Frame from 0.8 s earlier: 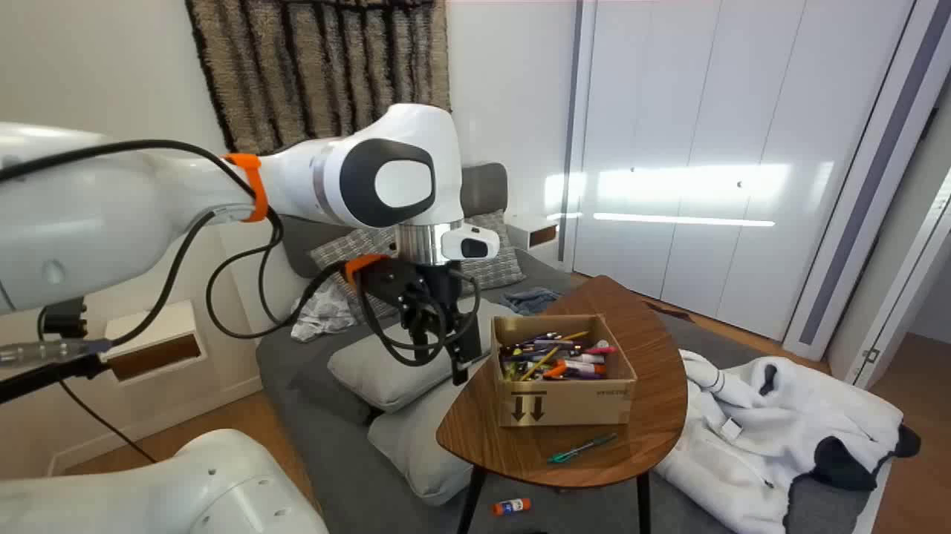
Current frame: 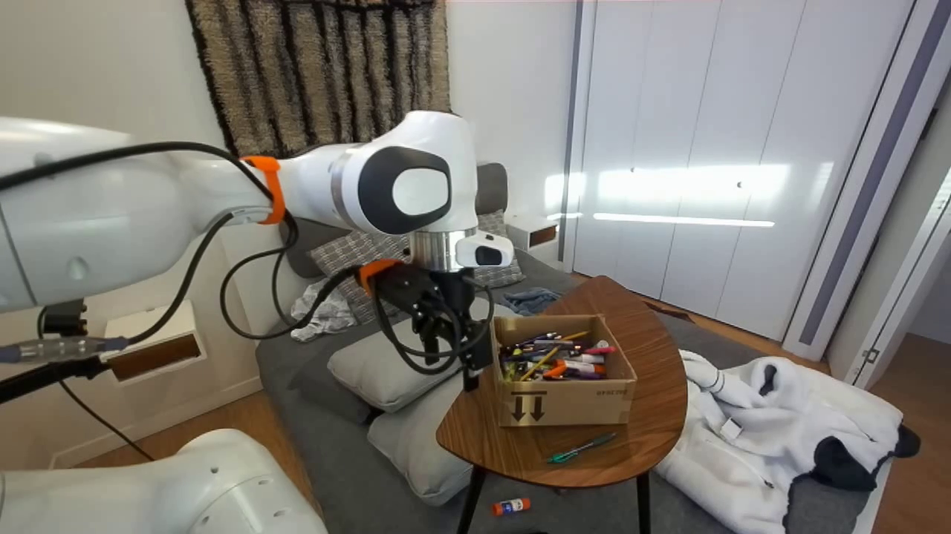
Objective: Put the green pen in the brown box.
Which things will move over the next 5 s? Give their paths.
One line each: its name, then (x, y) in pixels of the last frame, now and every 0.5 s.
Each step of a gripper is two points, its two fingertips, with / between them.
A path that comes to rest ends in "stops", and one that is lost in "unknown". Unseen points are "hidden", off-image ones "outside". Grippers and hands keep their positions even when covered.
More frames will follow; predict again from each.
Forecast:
green pen: (581, 448) (581, 448) (581, 448) (581, 448) (581, 448) (581, 448) (581, 448) (585, 454) (594, 461) (622, 478) (633, 454)
gripper: (473, 388)/(438, 364) (554, 410)/(508, 384) (595, 460)/(543, 429) (608, 475)/(558, 441) (609, 474)/(562, 438) (611, 469)/(568, 437) (608, 469)/(566, 437) (599, 466)/(575, 447) (596, 465)/(590, 460) (617, 487)/(611, 482) (636, 456)/(629, 451)

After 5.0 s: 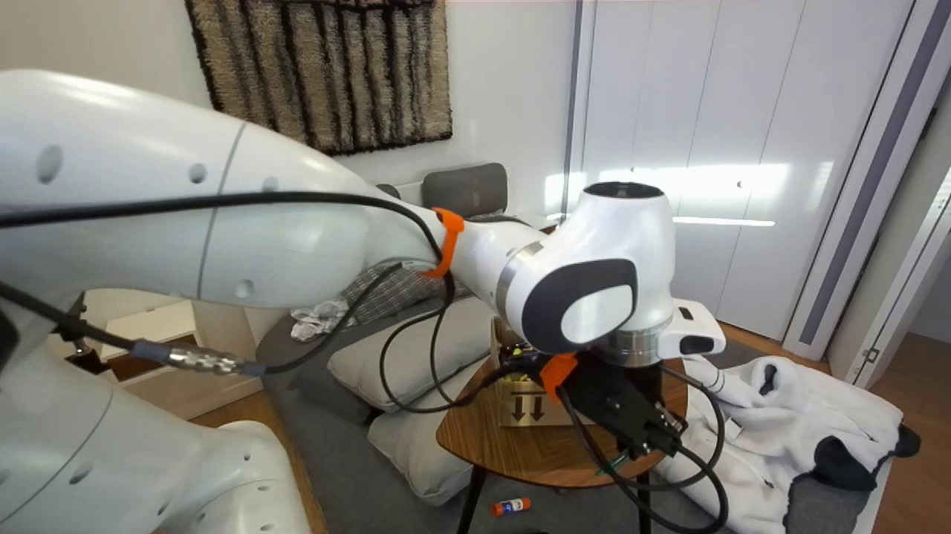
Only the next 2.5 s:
green pen: (633, 454) (600, 373) (570, 360) (549, 352) stops
gripper: (636, 456)/(629, 451) (601, 367)/(595, 364) (551, 327)/(546, 324) (557, 325)/(539, 314) (577, 303)/(537, 278) (602, 302)/(557, 273)

